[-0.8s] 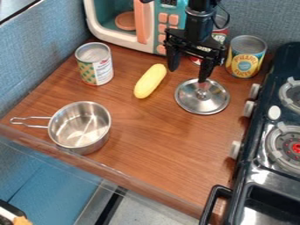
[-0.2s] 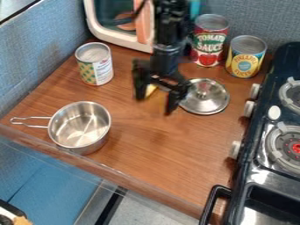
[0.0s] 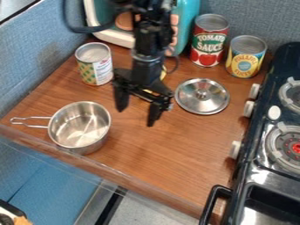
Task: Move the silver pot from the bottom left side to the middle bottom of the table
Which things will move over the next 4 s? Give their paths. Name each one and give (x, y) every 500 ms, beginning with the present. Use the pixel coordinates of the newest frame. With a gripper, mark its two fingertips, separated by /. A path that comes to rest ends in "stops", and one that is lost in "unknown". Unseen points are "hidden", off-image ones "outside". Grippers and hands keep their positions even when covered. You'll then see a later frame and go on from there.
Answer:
silver pot with wire handle: (78, 127) (78, 127) (78, 127) (76, 121) (77, 116) (109, 103) (160, 109) (158, 133) (157, 147)
black robot gripper: (120, 111)/(150, 126) (95, 122)/(125, 136) (87, 134)/(117, 148) (93, 131)/(109, 138) (97, 127)/(105, 132) (134, 118)/(141, 122) (184, 129)/(191, 133) (184, 151)/(191, 155) (183, 164)/(191, 169)

